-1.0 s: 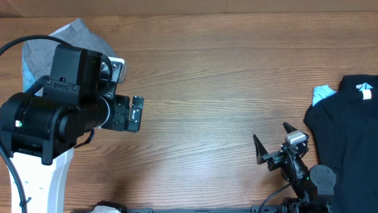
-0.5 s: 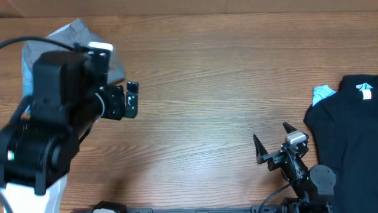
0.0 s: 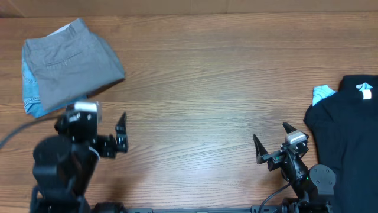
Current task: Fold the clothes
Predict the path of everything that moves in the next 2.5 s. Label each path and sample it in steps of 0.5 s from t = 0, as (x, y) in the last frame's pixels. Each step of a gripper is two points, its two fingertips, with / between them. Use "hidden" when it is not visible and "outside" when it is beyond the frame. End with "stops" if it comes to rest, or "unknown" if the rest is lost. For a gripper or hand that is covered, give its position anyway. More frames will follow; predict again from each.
robot's left gripper: (86, 111)/(124, 115) (91, 126)/(127, 129) (100, 127)/(133, 130) (103, 125)/(135, 128) stops

